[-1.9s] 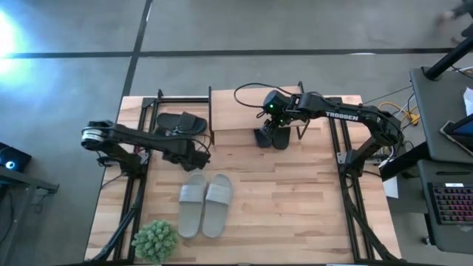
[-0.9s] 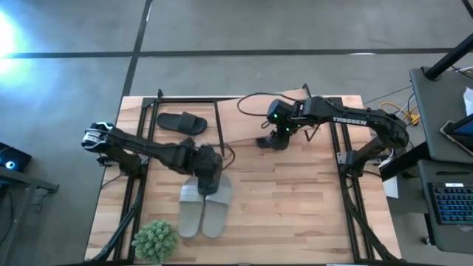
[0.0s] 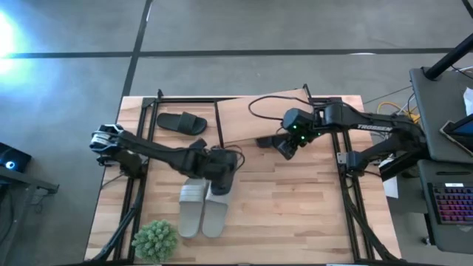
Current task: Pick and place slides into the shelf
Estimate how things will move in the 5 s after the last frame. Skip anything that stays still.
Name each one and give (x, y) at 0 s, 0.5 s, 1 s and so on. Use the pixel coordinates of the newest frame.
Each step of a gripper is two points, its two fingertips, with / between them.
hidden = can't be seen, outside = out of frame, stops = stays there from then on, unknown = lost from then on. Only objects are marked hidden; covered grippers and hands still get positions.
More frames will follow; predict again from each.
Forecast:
black slide sandal: (222, 172) (228, 162) (234, 160) (233, 144) (232, 142) (230, 139) (227, 137) stops
wooden shelf with black frame: (265, 120) (265, 114) (265, 112) stops
robot's left gripper: (219, 157)/(219, 157) (215, 142)/(215, 142) (230, 144)/(230, 144) (228, 127)/(228, 127) (219, 125)/(219, 125) (227, 124)/(227, 124) (221, 121)/(221, 122) (221, 120)/(226, 127) (224, 124)/(228, 133) (229, 162)/(231, 172) (230, 165)/(230, 166)
robot's right gripper: (280, 149)/(286, 143) (288, 148)/(294, 143) (290, 145)/(296, 139) (292, 143)/(298, 137) (294, 141)/(301, 135) (294, 141)/(301, 135) (295, 141)/(301, 135) (295, 141)/(301, 135) (295, 140)/(301, 134) (295, 141)/(302, 135) (294, 149)/(300, 142)

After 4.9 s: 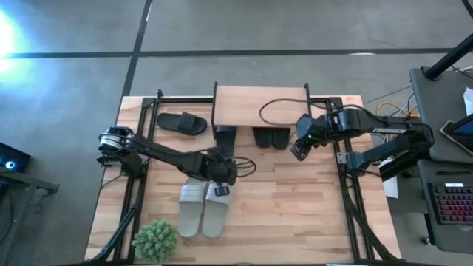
black slide sandal: (225, 137) (225, 134) (225, 125) stops
robot's left gripper: (231, 167)/(231, 168) (230, 158)/(230, 158) (231, 144)/(231, 144) (212, 149)/(212, 149) (178, 129)/(181, 130) (180, 124)/(187, 124) (182, 123)/(189, 122) (179, 114)/(186, 115) (191, 117)/(197, 118) (196, 116)/(196, 116) (193, 117)/(193, 117)

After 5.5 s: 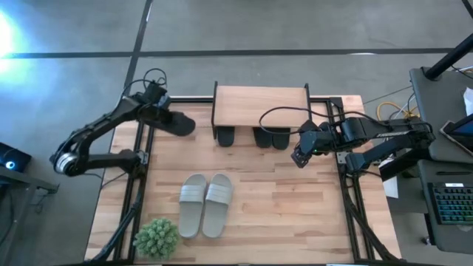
black slide sandal: (169, 120) (193, 143) (216, 166) (242, 181) (255, 180) (260, 181) (264, 182) (263, 182) (263, 182) (262, 179) (262, 176)
robot's left gripper: (178, 120)/(178, 120) (184, 141)/(184, 141) (218, 167)/(218, 167) (249, 177)/(249, 177) (269, 181)/(269, 181) (265, 178)/(269, 181) (249, 174)/(250, 184) (243, 157)/(245, 166) (246, 165)/(247, 168) (245, 184)/(245, 184) (254, 194)/(254, 194)
robot's right gripper: (295, 150)/(301, 143) (295, 150)/(301, 144) (297, 159)/(303, 153) (312, 178)/(318, 173) (316, 183)/(322, 177) (313, 188)/(320, 182) (299, 201)/(306, 195) (292, 211)/(299, 206) (293, 214)/(298, 211) (293, 210)/(296, 208) (303, 194)/(306, 192)

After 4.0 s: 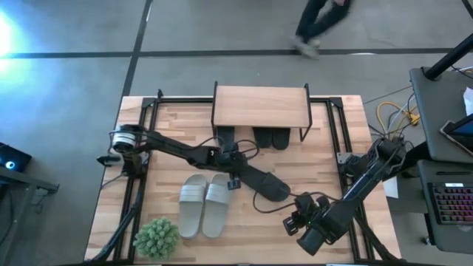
black slide sandal: (263, 182) (262, 179) (262, 176) (261, 174) (260, 176) (260, 177) (259, 179) (259, 179) (259, 179) (259, 179) (255, 174)
robot's left gripper: (246, 165)/(247, 168) (245, 184)/(245, 184) (254, 194)/(254, 194) (253, 188)/(253, 189) (258, 197)/(258, 198) (259, 192)/(259, 193) (266, 191)/(266, 192) (255, 176)/(256, 176) (218, 148)/(218, 148) (209, 142)/(209, 143) (210, 145)/(210, 145)
robot's right gripper: (293, 214)/(298, 211) (293, 210)/(296, 208) (303, 194)/(306, 192) (297, 193)/(297, 193) (286, 178)/(286, 178) (280, 176)/(280, 176) (281, 177)/(281, 177) (281, 179)/(281, 179) (275, 190)/(275, 190) (272, 196)/(272, 196) (266, 173)/(266, 173)

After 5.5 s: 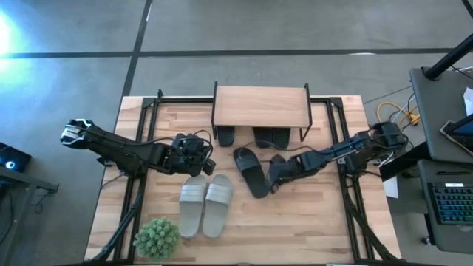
black slide sandal: (251, 172) (251, 172) (251, 171) (250, 167) (249, 162) (248, 156) (246, 148) (244, 136) stops
robot's left gripper: (210, 146)/(211, 146) (210, 146)/(210, 147) (210, 147)/(211, 147) (211, 149)/(211, 149) (210, 149)/(211, 149) (210, 149)/(211, 149) (210, 149)/(211, 149) (211, 149)/(211, 149) (211, 149)/(211, 149) (215, 166)/(215, 166) (236, 176)/(236, 177)
robot's right gripper: (272, 179)/(272, 179) (268, 195)/(268, 195) (261, 204)/(261, 204) (245, 196)/(245, 196) (243, 187)/(243, 187) (258, 188)/(258, 188) (251, 174)/(251, 174) (248, 158)/(248, 158) (246, 152)/(246, 152) (242, 167)/(242, 167) (264, 133)/(264, 133)

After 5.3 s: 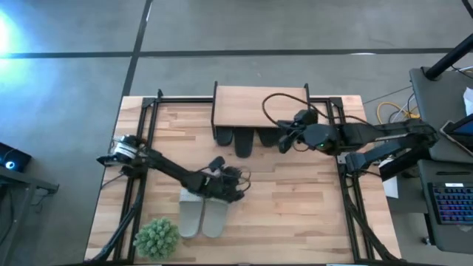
black slide sandal: (244, 134) (244, 134) (244, 134) (244, 134) (245, 126) (246, 124) stops
robot's left gripper: (243, 170)/(243, 170) (245, 150)/(245, 150) (250, 159)/(250, 160) (248, 153)/(249, 153) (247, 142)/(247, 142) (255, 145)/(255, 146) (231, 162)/(231, 162) (204, 163)/(205, 164) (198, 141)/(198, 141) (200, 119)/(200, 119) (215, 110)/(215, 110)
robot's right gripper: (277, 122)/(277, 122) (292, 116)/(292, 116) (296, 115)/(296, 115) (298, 116)/(298, 116) (298, 117)/(298, 117) (300, 119)/(300, 119) (300, 125)/(300, 125) (295, 144)/(295, 144) (294, 148)/(294, 148) (297, 147)/(297, 147) (298, 147)/(298, 147)

